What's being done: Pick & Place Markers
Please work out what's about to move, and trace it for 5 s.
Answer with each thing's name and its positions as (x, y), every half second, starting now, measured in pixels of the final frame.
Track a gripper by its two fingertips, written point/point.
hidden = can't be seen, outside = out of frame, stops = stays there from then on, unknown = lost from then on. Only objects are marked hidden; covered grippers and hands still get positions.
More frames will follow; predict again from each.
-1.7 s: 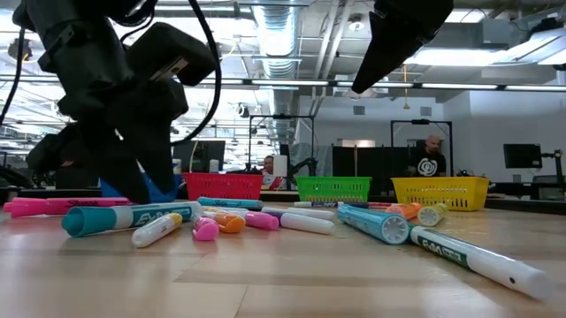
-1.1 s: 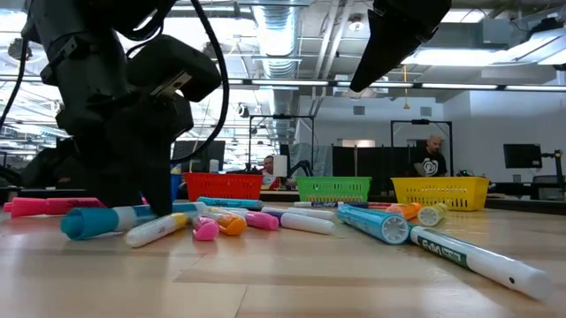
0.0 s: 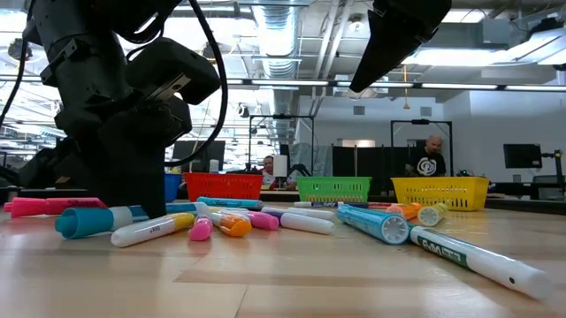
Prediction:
teal Expo marker: (133, 217) (162, 148) (192, 79) (221, 11) hidden hidden hidden hidden hidden hidden hidden
robot's left gripper: (134, 234)/(147, 227) (167, 171)/(178, 160) (216, 68)/(223, 54) (226, 18)/(230, 3) outside outside outside outside outside outside outside
robot's right gripper: (353, 92)/(355, 92) (355, 92)/(356, 92) (339, 82)/(343, 84) outside outside outside outside outside outside outside outside

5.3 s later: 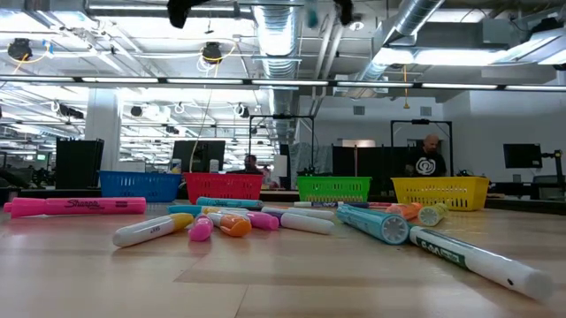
teal Expo marker: (311, 3) (398, 94) (444, 157) hidden hidden hidden hidden hidden hidden hidden hidden
robot's left gripper: outside (236, 20)/(240, 3) (235, 28)/(239, 12) (235, 28)/(239, 12) (234, 28)/(238, 12) (208, 58)/(212, 42) (113, 105)/(118, 92) (60, 171)/(66, 163) (56, 216)/(61, 216) (68, 214)/(73, 214) (76, 213)/(79, 212)
robot's right gripper: outside (382, 97)/(385, 98) (412, 159)/(415, 158) (415, 169)/(420, 166) (399, 143)/(411, 141) (371, 51)/(379, 60) (355, 61)/(361, 70) (341, 55)/(346, 64) (339, 43)/(345, 53) stops

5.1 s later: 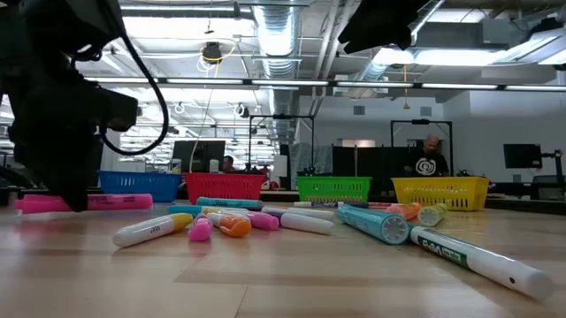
pink Sharpie highlighter: (84, 203) (118, 143) (144, 100) (143, 137) (144, 176) (144, 192) stops
robot's left gripper: (79, 210)/(82, 209) (146, 116)/(149, 110) (140, 108)/(145, 107) (139, 142)/(143, 145) (135, 169)/(139, 171) (134, 168)/(142, 172) (155, 137)/(162, 137) (194, 96)/(185, 92) (235, 139)/(224, 141) (233, 189)/(221, 193) (228, 211)/(216, 216)

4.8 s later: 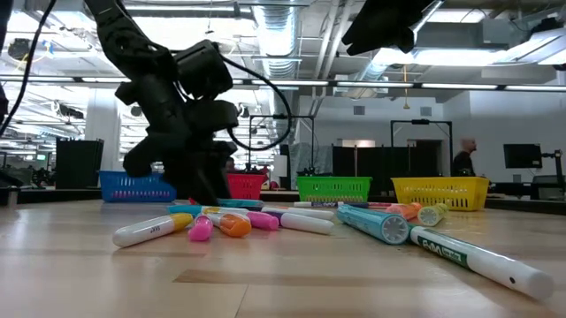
teal highlighter: (231, 204) (230, 203) (229, 154) (189, 101) (157, 102) (138, 130) (138, 152) (145, 160) (146, 162) hidden hidden
robot's left gripper: (228, 205)/(216, 210) (224, 213)/(218, 216) (231, 164)/(227, 166) (187, 91)/(188, 94) (157, 103)/(158, 106) (135, 133)/(137, 137) (138, 156)/(140, 160) (144, 158)/(146, 161) (144, 156)/(148, 162) (147, 147)/(157, 153) (180, 99)/(181, 89)

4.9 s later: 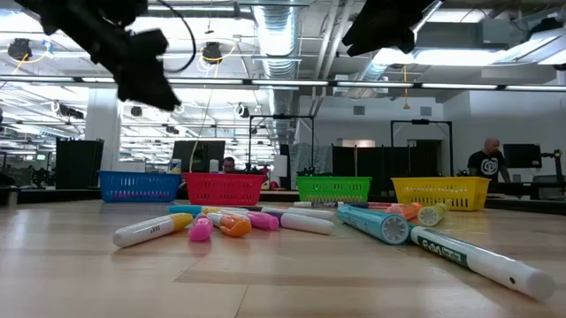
yellow highlighter: (432, 214) (432, 214) (432, 214) (434, 214) (442, 214) (444, 204) (389, 154) (288, 47) (262, 12) stops
orange highlighter: (403, 211) (403, 211) (403, 211) (402, 211) (398, 211) (389, 211) (386, 210) (393, 210) stops
robot's left gripper: (175, 109)/(179, 103) (191, 91)/(188, 75) (199, 98)/(195, 80) (204, 97)/(201, 80) (205, 95)/(202, 78) (205, 95)/(202, 77) (205, 94)/(203, 77) (205, 94)/(203, 77) (205, 94)/(203, 76) (207, 91)/(204, 73) outside
robot's right gripper: (343, 46)/(347, 55) (399, 83)/(399, 91) (452, 118)/(436, 122) (444, 195)/(425, 191) (453, 239)/(434, 233) (444, 220)/(433, 217) (385, 160)/(376, 158) (263, 40)/(264, 42) outside stops

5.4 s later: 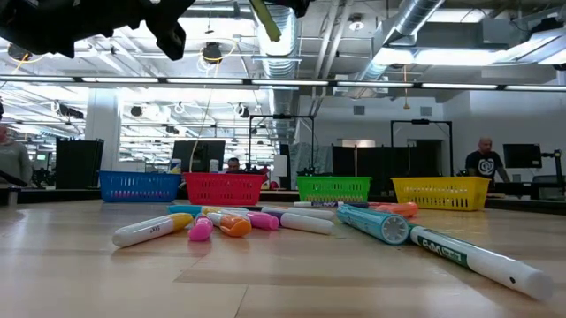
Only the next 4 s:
yellow highlighter: (262, 11) (260, 6) (259, 2) (260, 2) (260, 2) (261, 2) hidden (198, 28) (169, 78)
robot's left gripper: outside outside (234, 16)/(230, 1) outside outside outside outside (216, 33)/(219, 28) (173, 88)/(177, 88)
robot's right gripper: outside outside outside outside outside outside outside outside (348, 59)/(347, 71)

